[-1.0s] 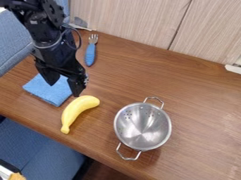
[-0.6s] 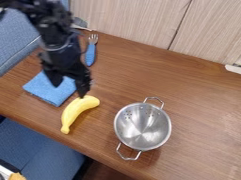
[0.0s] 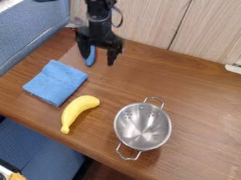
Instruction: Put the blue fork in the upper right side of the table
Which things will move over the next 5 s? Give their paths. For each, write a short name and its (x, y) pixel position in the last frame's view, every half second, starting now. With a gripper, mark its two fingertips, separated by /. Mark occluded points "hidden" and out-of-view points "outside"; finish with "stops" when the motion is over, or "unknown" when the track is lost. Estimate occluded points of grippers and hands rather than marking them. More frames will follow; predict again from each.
blue-handled fork: (91, 51) (91, 51) (91, 51) (90, 50) (89, 50) (90, 48) (98, 35) (137, 40) (171, 59) (180, 73) (190, 87)
black robot gripper: (86, 58)/(110, 65) (81, 49)/(104, 54) (79, 48)/(101, 53) (81, 53)/(97, 55) (82, 53)/(94, 55) (84, 51)/(95, 52) (91, 37)/(103, 39) (130, 42)/(142, 45) (162, 61)/(176, 65) (169, 73)/(186, 80) (175, 85)/(195, 95)

